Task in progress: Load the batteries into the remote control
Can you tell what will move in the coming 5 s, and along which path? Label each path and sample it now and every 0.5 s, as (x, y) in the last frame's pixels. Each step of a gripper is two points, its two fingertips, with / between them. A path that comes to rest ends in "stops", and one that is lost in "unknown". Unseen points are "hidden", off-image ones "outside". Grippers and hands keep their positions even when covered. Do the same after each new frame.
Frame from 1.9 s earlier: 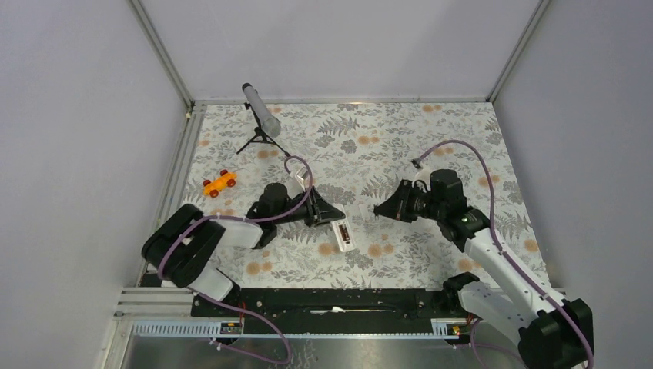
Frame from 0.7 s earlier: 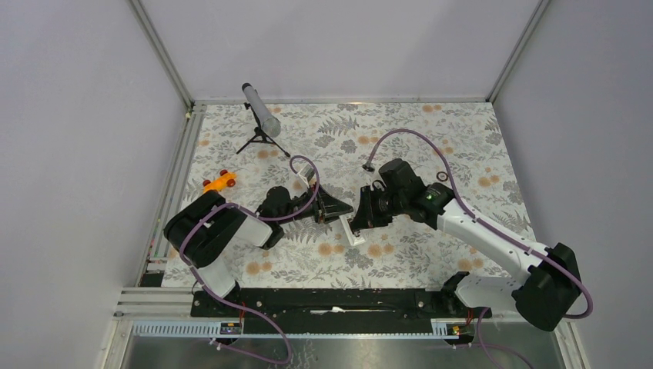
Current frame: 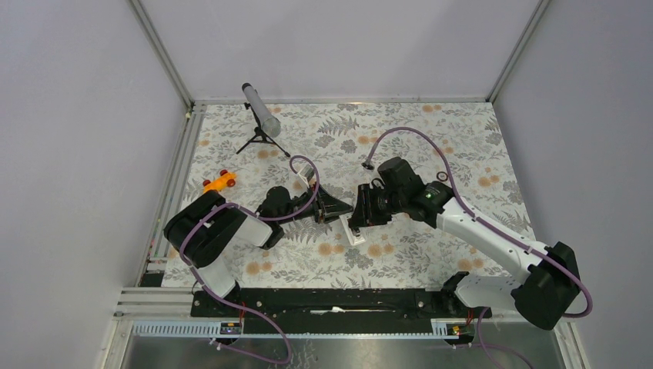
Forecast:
small dark battery: (354, 226) (353, 222) (352, 218) (353, 216) (353, 215) (352, 215) (353, 216) (352, 215) (350, 215) stops
robot's right gripper: (349, 225)/(355, 224) (351, 215)/(369, 214) (350, 225)/(364, 228) (352, 223)/(359, 225) (352, 222)/(357, 224) (347, 221)/(353, 225) (348, 218)/(357, 224) (350, 221)/(354, 223) (349, 221)/(352, 223) (349, 220)/(358, 222) (348, 218)/(352, 218)

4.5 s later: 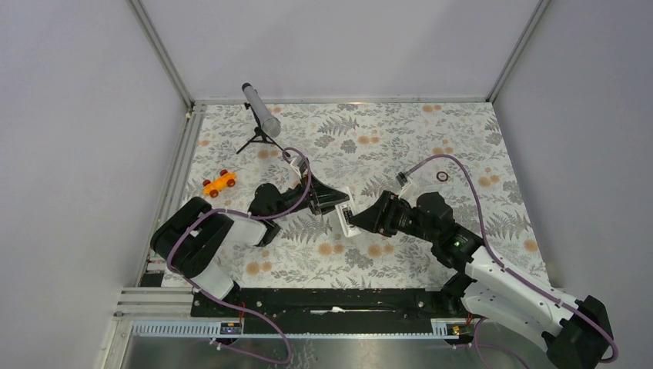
white remote control: (346, 212) (344, 213) (342, 215) (342, 216) (341, 217) (340, 218) (339, 217) (335, 216) (315, 219) (301, 215) (291, 211)
small dark battery: (348, 214) (346, 216) (345, 218) (344, 220) (343, 221) (343, 221) (341, 220) (337, 219) (319, 221) (306, 216) (296, 213)
robot's left gripper: (349, 198)/(349, 195) (348, 199)/(347, 197) (345, 203)/(346, 201) (344, 203)/(345, 202) (345, 204)/(346, 203) (345, 204)/(346, 203) (344, 203)/(345, 202) (339, 198)/(340, 197) (315, 204)/(317, 203) (300, 199)/(303, 197) (288, 197)/(291, 195)
robot's right gripper: (349, 220)/(358, 222) (348, 218)/(352, 218) (347, 221)/(354, 221) (345, 218)/(355, 218) (342, 225)/(350, 223) (341, 226)/(346, 225) (339, 225)/(344, 223) (340, 219)/(352, 216) (367, 219)/(377, 218) (360, 217)/(369, 208) (365, 226)/(367, 217)

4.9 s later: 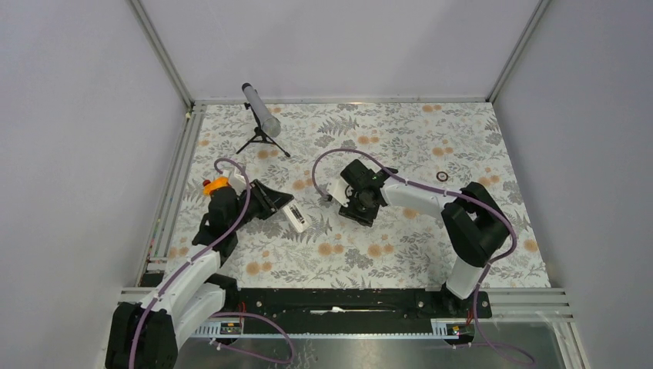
robot's left gripper: (289, 197)/(292, 195) (287, 196)/(290, 194) (288, 197)/(290, 195) (288, 196)/(290, 194) (286, 195)/(288, 193) (284, 194)/(287, 192) (284, 195)/(287, 193) (285, 196)/(287, 194) (285, 196)/(287, 194) (284, 197)/(286, 195) (278, 188)/(281, 185)
robot's right gripper: (363, 224)/(366, 215) (365, 224)/(366, 214) (365, 221)/(366, 215) (363, 219)/(363, 219) (350, 217)/(350, 217) (340, 220)/(340, 220) (338, 226)/(338, 226) (349, 231)/(349, 231) (359, 232)/(360, 235) (361, 211)/(366, 213) (350, 216)/(357, 207)

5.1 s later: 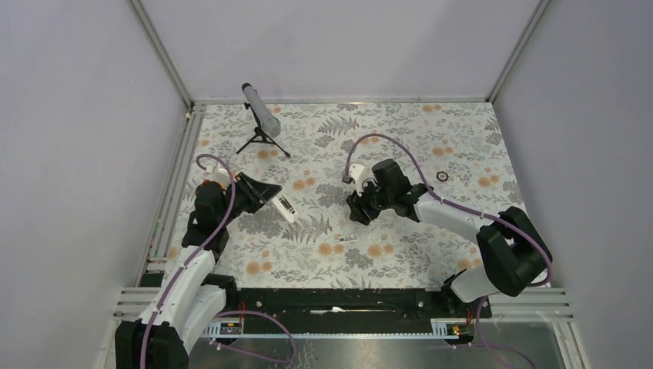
white remote control: (282, 204) (276, 205) (274, 205) (278, 210) (282, 214) (292, 218) (305, 219) (321, 220) (325, 219) stops
small dark battery: (287, 205) (281, 206) (279, 206) (283, 211) (287, 215) (297, 219) (311, 221) (326, 221) (329, 219) (330, 218) hidden
white battery cover: (348, 239) (348, 239) (348, 239) hidden hidden hidden hidden hidden hidden hidden (329, 218)
robot's left gripper: (276, 188)/(279, 186) (267, 190)/(271, 188) (267, 190)/(270, 187) (266, 190)/(269, 187) (267, 189)/(270, 187) (290, 204)/(293, 202) (304, 205)/(307, 204) (318, 204)/(321, 203) stops
robot's right gripper: (350, 218)/(356, 207) (354, 242)/(357, 228) (352, 242)/(353, 229) (352, 242)/(352, 234) (352, 241)/(352, 234) (354, 242)/(356, 235) (349, 232)/(352, 226) (340, 229)/(345, 224) (335, 226)/(340, 221) stops

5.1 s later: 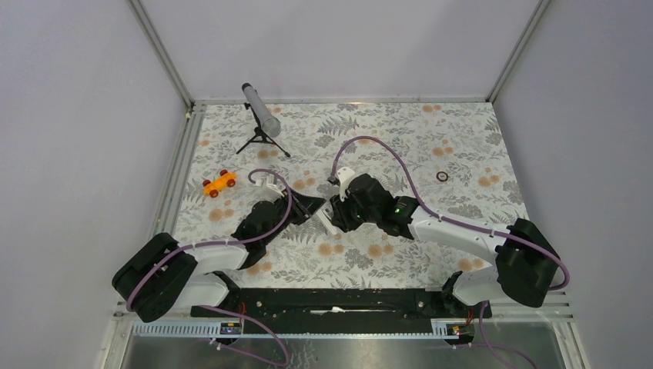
white remote control: (325, 217) (325, 217) (325, 217) (325, 216) (322, 211) (320, 206) stops
robot's left gripper: (321, 200)/(324, 199) (321, 200)/(324, 199) (321, 201)/(323, 199) (320, 202)/(323, 200) (317, 195)/(319, 192) (315, 191)/(316, 189) stops
robot's right gripper: (333, 221)/(338, 217) (332, 223)/(337, 218) (330, 222)/(336, 217) (325, 224)/(336, 215) (319, 216)/(339, 202) (341, 205)/(360, 208) (331, 200)/(342, 205) (327, 205)/(335, 207) stops

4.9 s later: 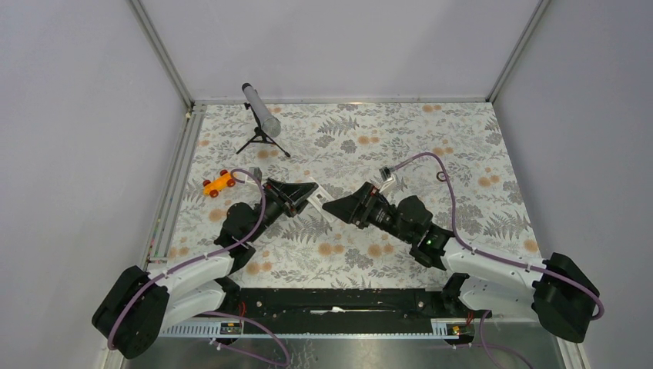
white remote control: (322, 203) (323, 205) (325, 206) (326, 206) (327, 208) (327, 210) (327, 220) (326, 220) (330, 219) (336, 222) (342, 225)
white battery cover: (325, 207) (326, 209) (328, 210) (329, 211) (330, 213) (329, 217) (328, 227) (327, 227) (330, 225) (336, 228) (342, 230)
robot's left gripper: (317, 186)/(316, 183) (320, 190)/(320, 187) (320, 191)/(319, 188) (322, 192)/(322, 189) (324, 192)/(324, 189) (330, 195)/(330, 194) (333, 207)/(333, 207) (332, 204)/(333, 205) (312, 208)/(324, 203) (282, 211)/(303, 203) (269, 205)/(294, 199)
robot's right gripper: (323, 205)/(332, 208) (324, 201)/(331, 205) (322, 201)/(325, 203) (320, 202)/(329, 206) (322, 208)/(324, 209) (329, 216)/(335, 212) (326, 227)/(328, 222) (326, 224)/(327, 223) (333, 224)/(335, 224) (340, 231)/(343, 232) (348, 219)/(367, 222)

